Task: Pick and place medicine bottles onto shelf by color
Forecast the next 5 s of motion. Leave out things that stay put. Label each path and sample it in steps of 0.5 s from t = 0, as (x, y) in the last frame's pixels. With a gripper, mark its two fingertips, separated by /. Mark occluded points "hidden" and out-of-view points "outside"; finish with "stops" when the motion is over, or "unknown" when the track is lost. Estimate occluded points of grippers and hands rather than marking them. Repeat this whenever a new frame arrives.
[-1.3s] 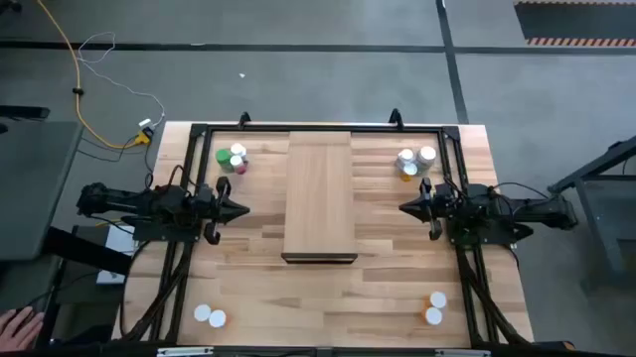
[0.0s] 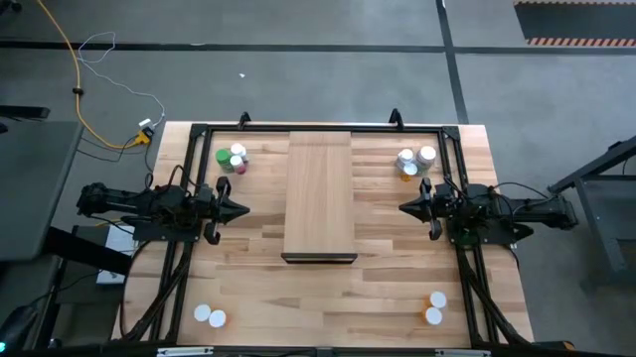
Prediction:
robot's left gripper: (249, 211)/(249, 211) (249, 211)/(249, 211) (249, 211)/(249, 211) (249, 211)/(249, 211) (249, 211)/(249, 211) (249, 211)/(249, 211) (249, 211)/(249, 211) (249, 211)/(249, 211) (241, 196)/(241, 197) (236, 150)/(247, 161) (220, 147)/(237, 154)

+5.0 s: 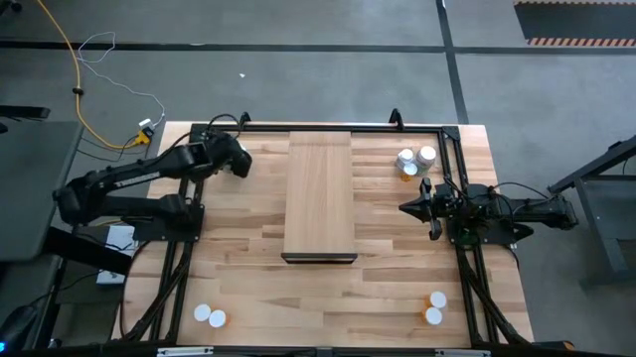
green-capped bottle: (226, 160) (226, 160) (226, 160) (226, 161) (226, 162) (226, 163) (226, 165) (226, 166) (226, 166) (226, 152) (267, 142)
robot's left gripper: (220, 147)/(237, 154) (214, 149)/(232, 153) (212, 150)/(229, 154) (214, 151)/(227, 154) (217, 149)/(227, 151) (217, 146)/(226, 148) (211, 155)/(225, 157) (215, 158)/(230, 159) (217, 158)/(228, 159) (221, 140)/(232, 142) (269, 130)/(278, 136)

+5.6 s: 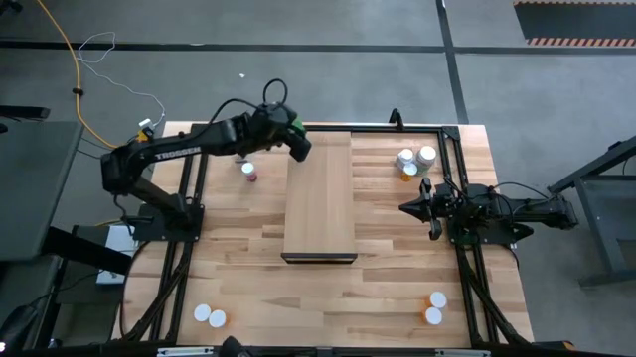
robot's left gripper: (296, 122)/(305, 130) (295, 123)/(304, 131) (295, 122)/(305, 131) (295, 121)/(306, 132) (288, 110)/(300, 122) (288, 149)/(294, 167) (272, 176)/(275, 196) (264, 170)/(267, 190) stops
robot's right gripper: (399, 208)/(399, 208) (399, 208)/(399, 208) (399, 208)/(399, 208) (399, 208)/(399, 208) (399, 208)/(399, 208) (399, 208)/(399, 208) (399, 208)/(399, 208) (399, 208)/(399, 208) (403, 189)/(403, 189) (400, 164)/(403, 162) (415, 148)/(438, 148)

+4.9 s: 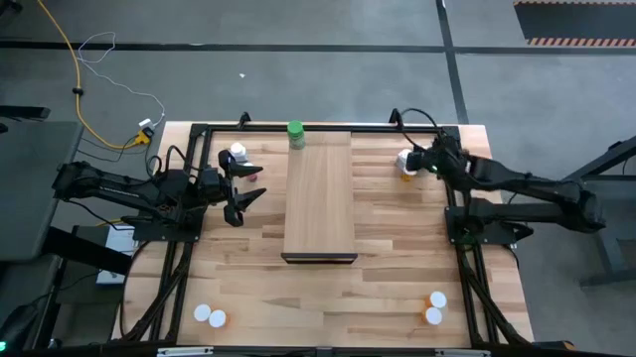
large clear bottle with white cap: (424, 160) (424, 160) (425, 161) (426, 155) (408, 142) (364, 137) (333, 136) (331, 135) (328, 134) (325, 137) (323, 136)
robot's right gripper: (414, 149)/(435, 149) (416, 152)/(438, 154) (421, 152)/(437, 155) (422, 154)/(436, 155) (409, 126)/(422, 125) (349, 138)/(360, 130) (325, 135)/(335, 125) (323, 129)/(334, 121) (321, 131)/(333, 123) (315, 133)/(327, 125) (315, 133)/(326, 124)

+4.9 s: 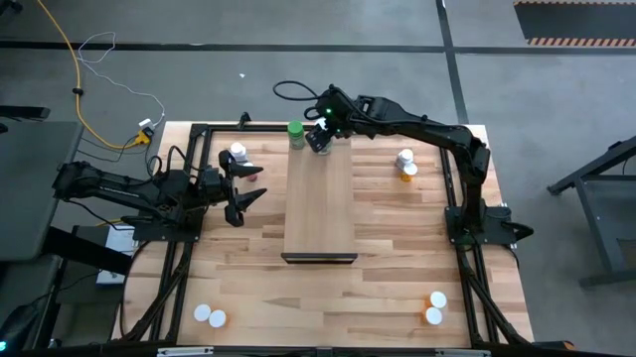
robot's right gripper: (315, 133)/(326, 124) (315, 133)/(326, 124) (314, 133)/(331, 118) (338, 131)/(358, 111) (387, 152)/(409, 139) (375, 154)/(392, 145) (374, 161)/(391, 151) (402, 167)/(425, 165) (396, 171)/(419, 168) (397, 170)/(420, 169) (401, 170)/(416, 169)

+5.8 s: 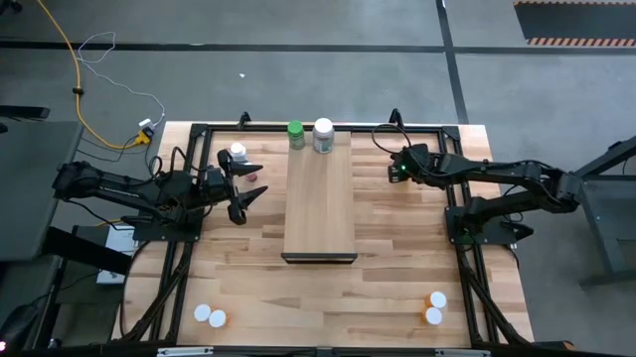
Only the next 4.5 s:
orange pill bottle with white cap: (407, 172) (381, 160) (347, 160) hidden (329, 157) stops
robot's right gripper: (400, 170)/(412, 168) (377, 158)/(388, 152) (344, 161)/(353, 151) (320, 169)/(328, 158) (322, 159)/(332, 150) (322, 159)/(332, 150) (321, 160)/(332, 149) (324, 161)/(336, 146) (365, 165)/(380, 150) (366, 170)/(376, 156)

